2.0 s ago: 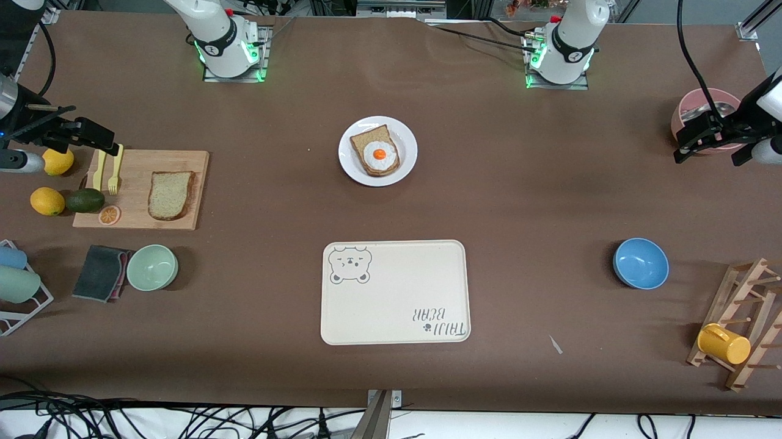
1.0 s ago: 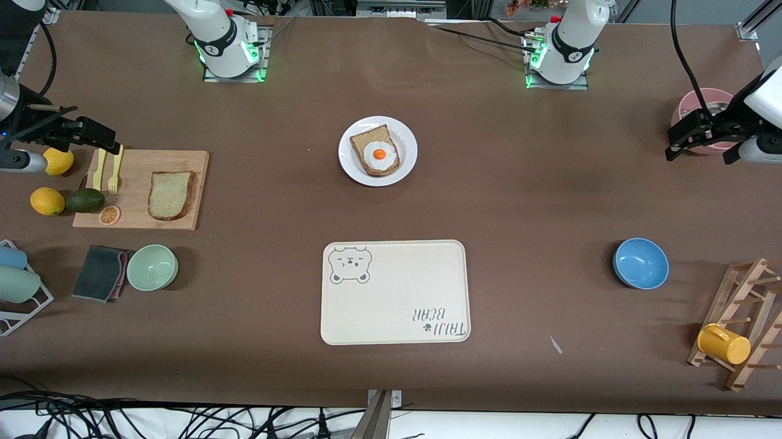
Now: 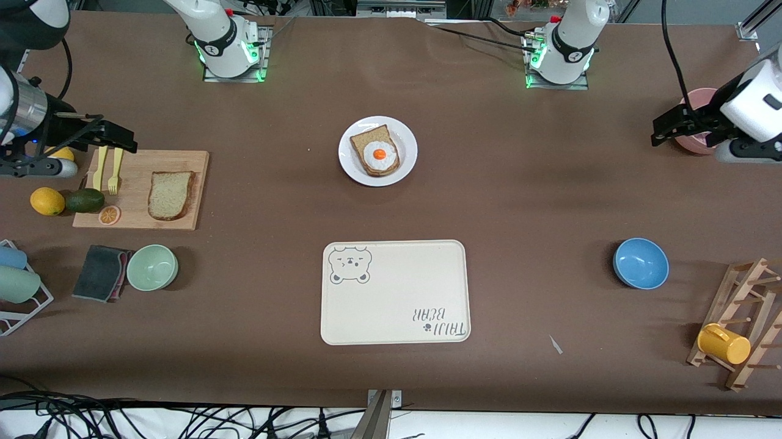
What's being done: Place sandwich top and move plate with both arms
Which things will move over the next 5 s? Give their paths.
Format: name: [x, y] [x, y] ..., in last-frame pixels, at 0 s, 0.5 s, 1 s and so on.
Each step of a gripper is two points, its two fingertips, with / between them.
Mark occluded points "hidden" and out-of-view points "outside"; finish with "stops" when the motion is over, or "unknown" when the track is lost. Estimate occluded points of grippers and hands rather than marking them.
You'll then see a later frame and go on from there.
plain bread slice: [171, 195] [171, 195] [171, 195] [171, 195] [171, 195] [171, 195] [171, 195] hidden hidden hidden [354, 143]
robot's left gripper: [655, 141]/[705, 142] [636, 144]/[683, 145] [618, 159]/[662, 161] [635, 148]/[680, 149] [640, 146]/[686, 147] [648, 143]/[696, 145] stops
robot's right gripper: [88, 147]/[133, 148] [115, 161]/[159, 162] [148, 182]/[182, 184] [170, 197]/[192, 199] [171, 199]/[190, 201] [178, 200]/[185, 200] [176, 200]/[180, 200] [175, 202]/[177, 202] [185, 196]/[187, 196] [272, 172]/[274, 173] [352, 144]/[353, 144]

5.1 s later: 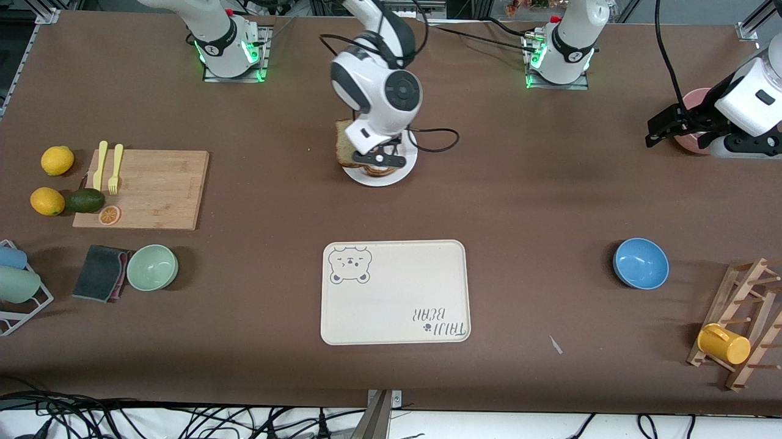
plain bread slice: [354, 143] [372, 145] stops
robot's left gripper: [649, 142]/[697, 144] [648, 142]/[695, 143] [636, 154]/[682, 156] [600, 168]/[637, 170] [546, 171]/[572, 174] [494, 173]/[511, 180] [463, 161]/[477, 169] [435, 150]/[448, 160] [414, 146]/[428, 154] [404, 146]/[417, 153] [403, 150]/[410, 154]
robot's right gripper: [368, 145]/[370, 145] [387, 149]/[388, 149] [379, 151]/[401, 153] [324, 160]/[360, 162] [231, 184]/[272, 182] [133, 178]/[176, 175] [115, 166]/[161, 162] [70, 146]/[115, 146] [76, 141]/[122, 140] stops

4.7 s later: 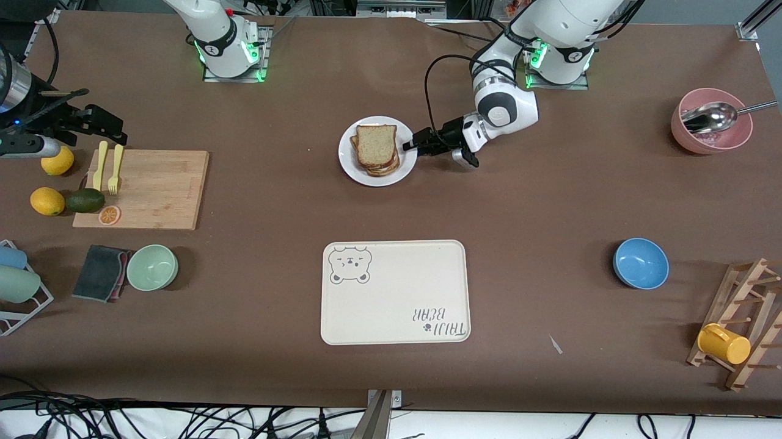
plain bread slice: [376, 145] [375, 146] [373, 147] [372, 155] [373, 189] [374, 222] [382, 252] [390, 280] [395, 295] stops
white round plate: [378, 151] [377, 152] [376, 152] [375, 160] [377, 193] [379, 227] [387, 256] [396, 285] [401, 299] stops
toast with fried egg: [375, 150] [374, 151] [373, 152] [373, 160] [375, 193] [376, 227] [384, 256] [394, 284] [398, 298] stops
robot's left gripper: [403, 148]/[414, 154] [404, 151]/[409, 154] [406, 152]/[407, 153] [406, 154]/[407, 154] [405, 172]/[406, 173] [411, 215]/[412, 215] [428, 265]/[429, 265] [432, 283]/[432, 283] [433, 286]/[437, 286] [444, 294]/[455, 293] [456, 301]/[466, 296]

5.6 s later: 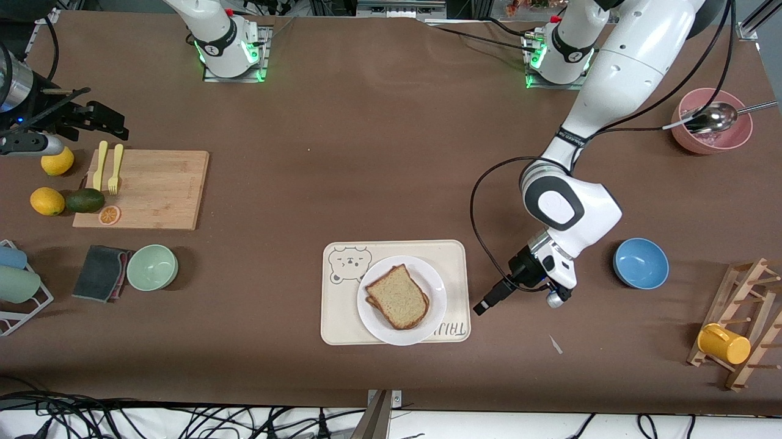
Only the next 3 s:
robot's left gripper: [476, 312]/[487, 302] [500, 292]/[520, 287] [543, 267]/[573, 263] [607, 207]/[646, 204] [645, 165]/[689, 160] [653, 160]/[698, 155] [653, 160]/[698, 156]

